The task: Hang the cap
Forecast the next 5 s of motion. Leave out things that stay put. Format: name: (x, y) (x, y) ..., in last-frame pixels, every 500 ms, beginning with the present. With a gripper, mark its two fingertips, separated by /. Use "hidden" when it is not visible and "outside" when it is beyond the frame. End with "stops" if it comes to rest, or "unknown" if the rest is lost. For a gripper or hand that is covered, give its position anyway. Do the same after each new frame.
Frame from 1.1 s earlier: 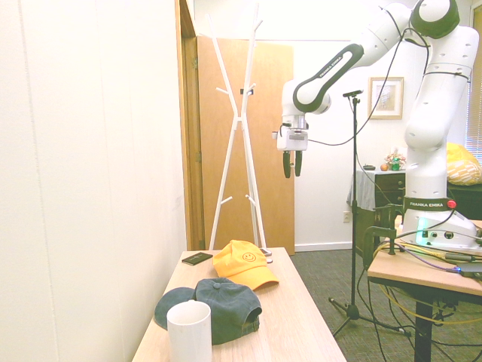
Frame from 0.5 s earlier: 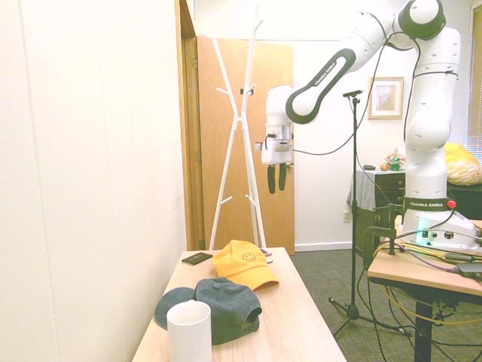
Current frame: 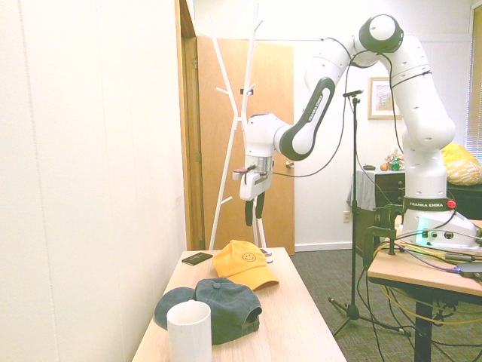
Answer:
yellow smiley cap: (245, 265) (245, 264) (244, 264) (244, 264) (244, 263) (248, 251) (258, 225) (264, 180) (268, 141) (265, 110) (261, 92)
robot gripper: (249, 225)/(258, 219) (245, 233)/(253, 227) (240, 241)/(247, 234) (235, 248)/(242, 242) (238, 246)/(241, 244) (243, 233)/(244, 232) (252, 204)/(254, 202) (260, 160)/(261, 158) (263, 122)/(264, 120) (262, 92)/(264, 91) (259, 75)/(260, 74)

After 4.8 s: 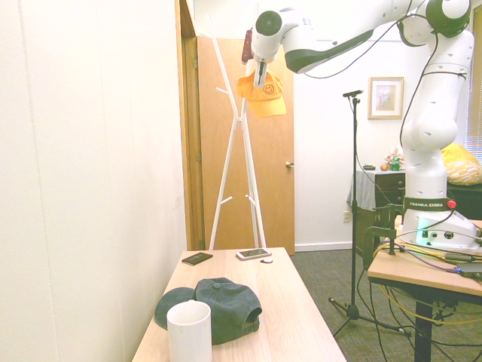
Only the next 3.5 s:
yellow smiley cap: (262, 93) (260, 93) (254, 104) (251, 110) (251, 113) stops
robot gripper: (260, 76)/(261, 75) (257, 76)/(258, 74) (252, 87)/(253, 85) (250, 94)/(252, 88) (249, 99)/(252, 86) (247, 104)/(251, 91) (244, 110)/(250, 101) (242, 116)/(249, 110)

